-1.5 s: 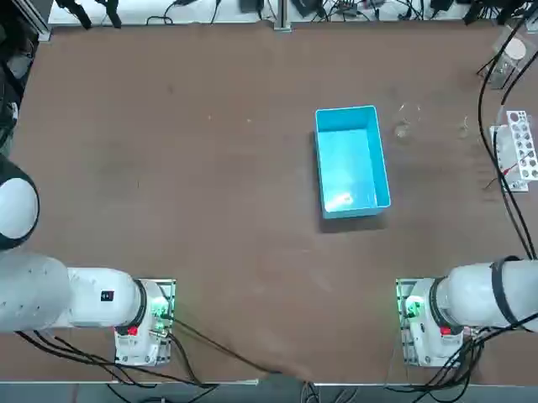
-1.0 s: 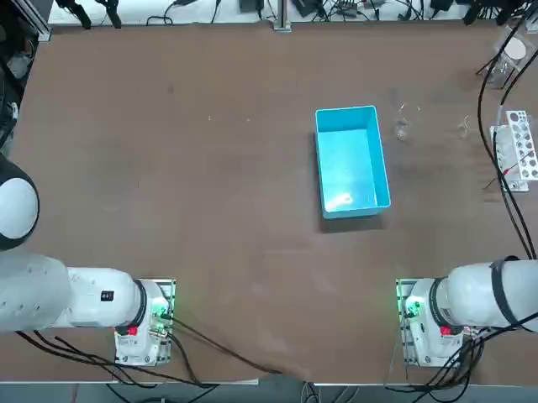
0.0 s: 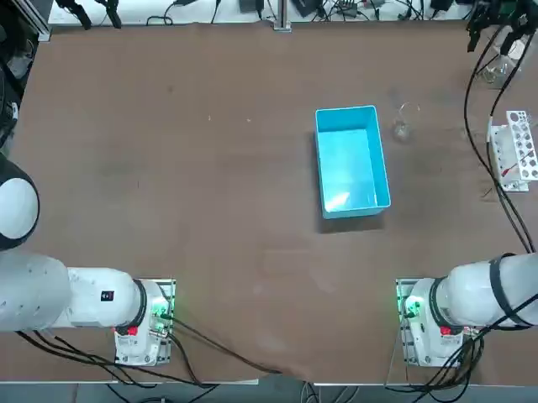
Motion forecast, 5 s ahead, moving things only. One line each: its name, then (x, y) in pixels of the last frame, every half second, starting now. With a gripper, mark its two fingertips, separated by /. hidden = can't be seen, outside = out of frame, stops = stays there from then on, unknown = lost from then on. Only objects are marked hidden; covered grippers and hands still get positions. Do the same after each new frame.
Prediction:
right gripper: (470, 51)/(504, 55) (478, 65)/(506, 71) (486, 79)/(508, 88) (494, 91)/(511, 103) (499, 99)/(516, 114) (502, 108)/(519, 125) (505, 116)/(521, 136) (509, 117)/(522, 140) (515, 114)/(527, 138) (517, 113)/(528, 137) (520, 114)/(530, 138)

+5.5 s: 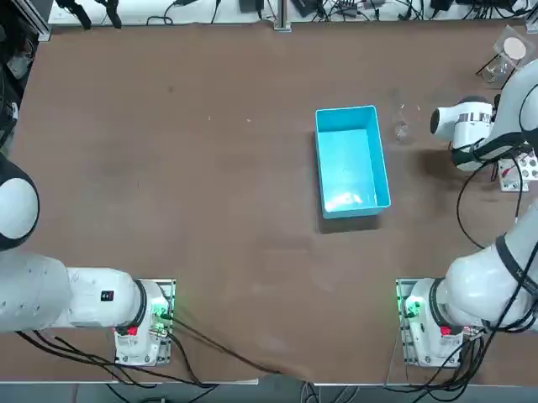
right gripper: (523, 115)/(531, 139) (525, 119)/(530, 134) (526, 123)/(529, 130) (527, 123)/(530, 128) (529, 121)/(532, 126) (531, 119)/(534, 124) outside outside outside (518, 64)/(520, 69) (504, 64)/(506, 69)

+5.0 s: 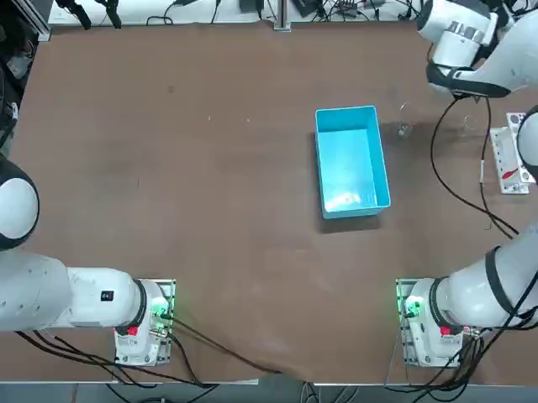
right gripper: (504, 64)/(506, 69) (466, 71)/(468, 76) (431, 87)/(434, 92) (419, 93)/(421, 98) (417, 98)/(419, 103) (419, 100)/(422, 105) (424, 101)/(426, 106) (421, 104)/(423, 110) (419, 94)/(421, 116) (426, 90)/(428, 113) (432, 86)/(435, 111)

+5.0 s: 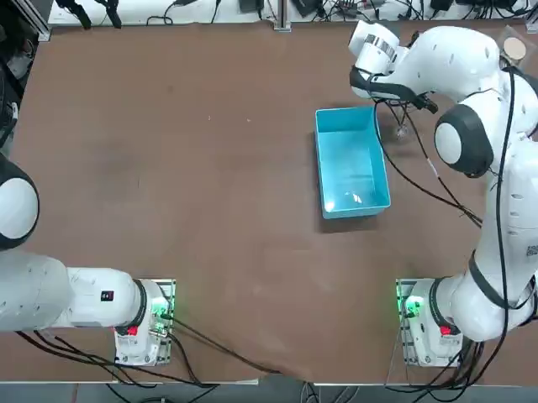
right gripper: (432, 86)/(435, 111) (458, 92)/(462, 117) (483, 99)/(488, 124) (509, 105)/(514, 130) (523, 116)/(528, 141) (530, 124)/(535, 149) (530, 138)/(535, 161) (527, 146)/(532, 168) (526, 149)/(531, 170) (524, 152)/(529, 170) (525, 155)/(529, 167)

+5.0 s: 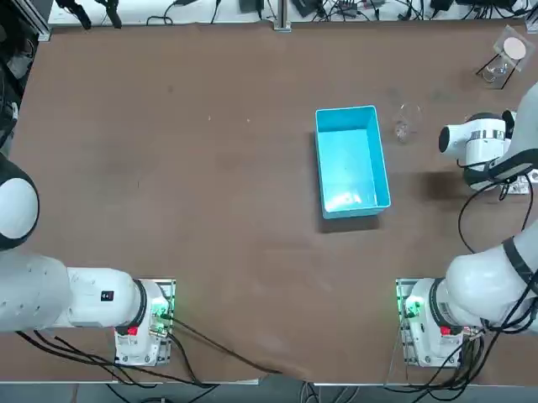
right gripper: (525, 155)/(529, 167) (526, 157)/(529, 165) (527, 160)/(529, 164) (528, 159)/(529, 163) (528, 158)/(530, 162) (529, 158)/(530, 162) outside outside outside outside (516, 72)/(517, 77)

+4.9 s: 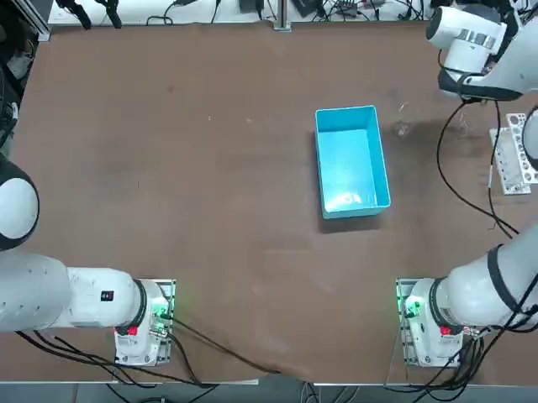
red plastic spatula: hidden hidden hidden (484, 102) (484, 109) (485, 112) (484, 112) (481, 115) (479, 118) stops
right gripper: (519, 71)/(521, 76) (504, 76)/(506, 80) (494, 83)/(496, 87) (493, 91)/(495, 95) (494, 98)/(496, 102) (495, 101)/(497, 105) (494, 100)/(496, 105) (494, 95)/(497, 107) (493, 91)/(499, 108) (494, 76)/(502, 97) (498, 51)/(506, 72)

